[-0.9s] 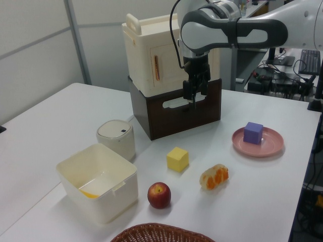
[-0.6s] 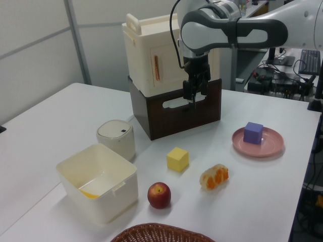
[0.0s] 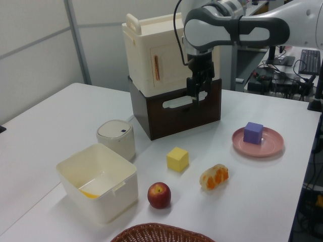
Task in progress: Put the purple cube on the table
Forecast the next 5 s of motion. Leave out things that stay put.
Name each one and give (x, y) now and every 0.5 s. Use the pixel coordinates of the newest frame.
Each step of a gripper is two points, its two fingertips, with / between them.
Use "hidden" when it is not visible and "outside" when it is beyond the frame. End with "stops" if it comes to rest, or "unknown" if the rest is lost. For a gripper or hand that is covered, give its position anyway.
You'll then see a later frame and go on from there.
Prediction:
gripper: (208, 93)/(196, 105) (227, 86)/(218, 97) (248, 95)/(244, 105) (256, 114)/(252, 124) (255, 119)/(250, 130) (258, 122)/(256, 129) (258, 122)/(256, 127) (258, 119)/(254, 131) (258, 120)/(254, 131) (256, 115)/(252, 127) (257, 119)/(253, 131)

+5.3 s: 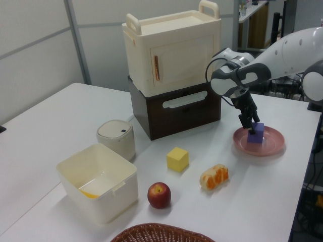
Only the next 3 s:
purple cube: (256, 133) (254, 133) (235, 132) (210, 139) (187, 160) (177, 173) (177, 173)
gripper: (258, 122)/(254, 134) (254, 127)/(252, 134) (240, 121)/(238, 128) (210, 131)/(205, 138) (197, 137)/(188, 150) (191, 114)/(179, 128) (191, 106)/(179, 119)

